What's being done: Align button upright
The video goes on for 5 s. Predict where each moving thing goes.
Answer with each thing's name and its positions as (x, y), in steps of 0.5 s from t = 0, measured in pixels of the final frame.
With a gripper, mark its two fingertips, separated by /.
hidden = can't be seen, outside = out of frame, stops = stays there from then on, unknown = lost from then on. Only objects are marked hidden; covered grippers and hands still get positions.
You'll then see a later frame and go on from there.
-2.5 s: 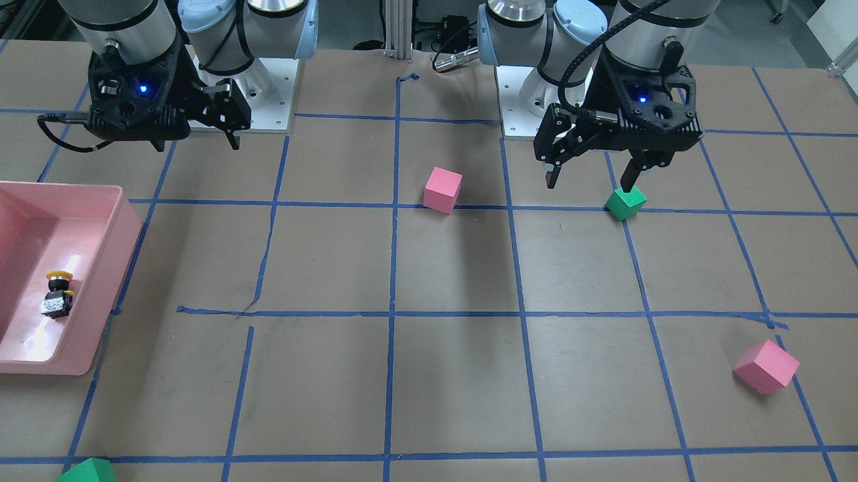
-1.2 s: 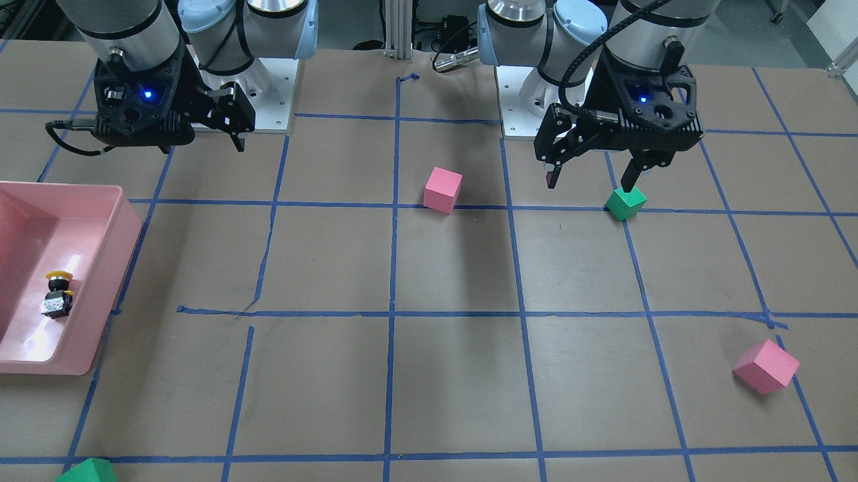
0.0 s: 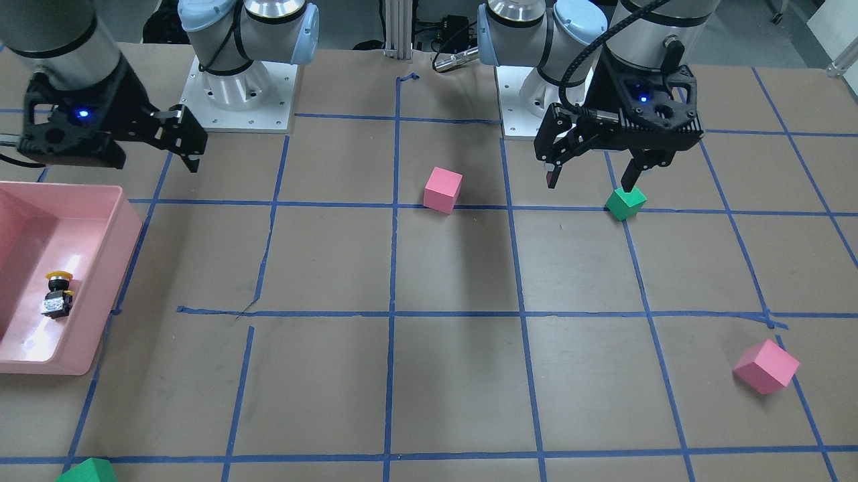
yellow-capped push button: (56, 295) (56, 295) (56, 295) (56, 295) (56, 295) (56, 295) (56, 295) (56, 295) (39, 281) (20, 265) hidden
robot's right gripper: (195, 168)/(128, 164) (151, 185)/(86, 178) (85, 209)/(22, 202) (43, 237)/outside (41, 261)/outside (48, 289)/(1, 274) (60, 303)/(14, 289) (74, 303)/(32, 290) (73, 293)/(52, 287) (40, 265)/(20, 259) (22, 257)/outside

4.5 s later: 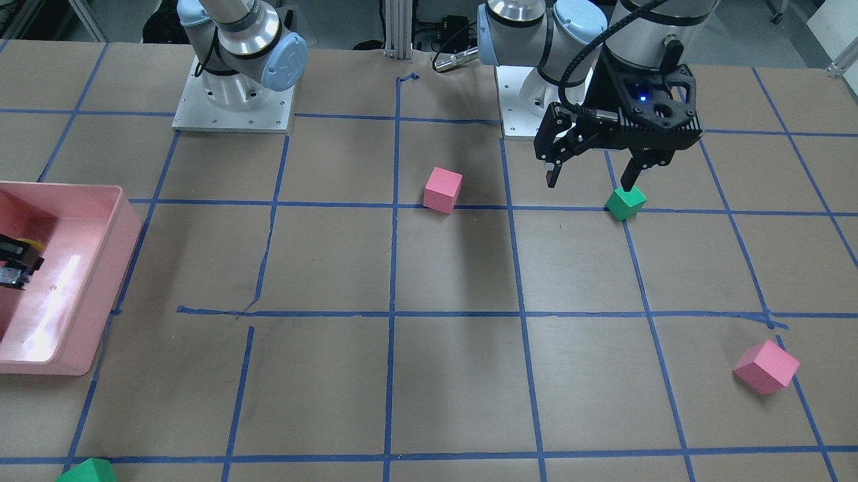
yellow-capped push button: (19, 264) hidden hidden hidden hidden hidden (405, 352) stops
robot's left gripper: (622, 187)/(553, 184) (622, 187)/(553, 184) (622, 187)/(554, 184) (622, 187)/(554, 184) (622, 187)/(554, 184) (623, 191)/(554, 188) (615, 216)/(547, 211) (573, 233)/(515, 235) (505, 258)/(454, 264) (460, 280)/(411, 291) (421, 322)/(373, 337)
robot's right gripper: (38, 264)/(17, 258) (25, 258)/(1, 253) (183, 306)/(157, 306) (321, 345)/(297, 348) (398, 358)/(377, 362) (418, 354)/(397, 357) (421, 341)/(381, 347) (366, 323)/(309, 325) (233, 279)/(167, 272) (197, 235)/(124, 241) (200, 223)/(128, 232)

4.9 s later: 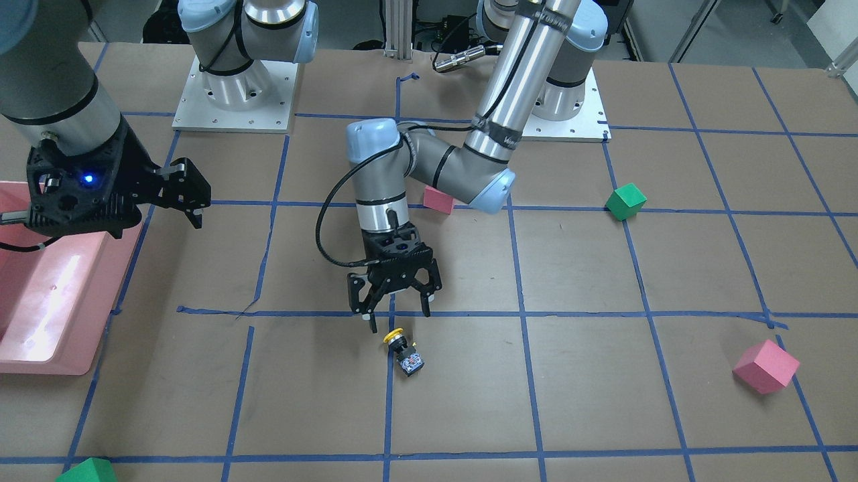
yellow-capped push button: (405, 352) (405, 352) (404, 351) (402, 347) (411, 328) (414, 315) (405, 313) (397, 311) stops
robot's left gripper: (426, 318)/(377, 333) (416, 332)/(370, 349) (410, 340)/(385, 349) (407, 336)/(384, 342) (420, 324)/(397, 331) (409, 296)/(390, 304) (398, 292)/(382, 303) (408, 285)/(376, 310) (449, 248)/(405, 269) (561, 180)/(496, 178) (613, 173)/(540, 168)
robot's right gripper: (198, 224)/(126, 233) (197, 223)/(125, 232) (196, 218)/(125, 227) (194, 206)/(122, 218) (196, 207)/(125, 219) stops

